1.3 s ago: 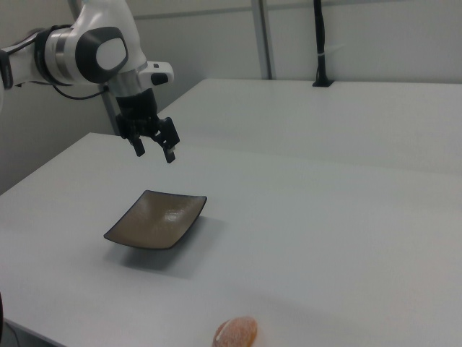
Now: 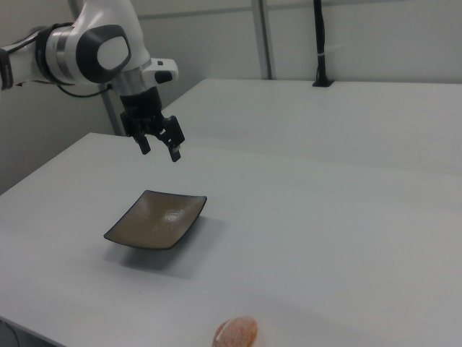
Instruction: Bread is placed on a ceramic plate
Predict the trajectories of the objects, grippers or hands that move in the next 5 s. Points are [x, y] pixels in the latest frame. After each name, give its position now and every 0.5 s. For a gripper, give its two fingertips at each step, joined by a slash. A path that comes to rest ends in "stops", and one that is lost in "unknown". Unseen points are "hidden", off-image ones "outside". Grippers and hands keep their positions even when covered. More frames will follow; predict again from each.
bread roll: [234, 338] [234, 338] [234, 338] [234, 338] [234, 338] [235, 335] [238, 324] [241, 314] [234, 291] [210, 248] [185, 204]
gripper: [177, 160]/[149, 153] [178, 192]/[151, 179] [203, 245]/[177, 224] [223, 293]/[197, 272] [248, 318]/[216, 300] [256, 338]/[223, 321] [257, 344]/[232, 331] [251, 340]/[241, 335] [247, 273]/[239, 267] [225, 217]/[219, 210] [192, 200]/[187, 193]

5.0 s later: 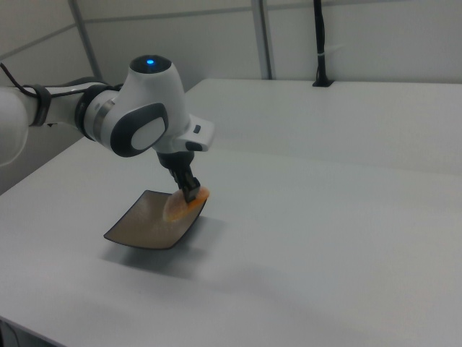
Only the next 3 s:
bread roll: [185, 204] [175, 206] [166, 209] [165, 214] stops
gripper: [192, 200]/[187, 193] [168, 198]/[163, 192] [169, 205]/[164, 199] [172, 209]/[158, 191] [177, 194]/[161, 176] [168, 187]/[143, 175] [185, 170]/[155, 162]

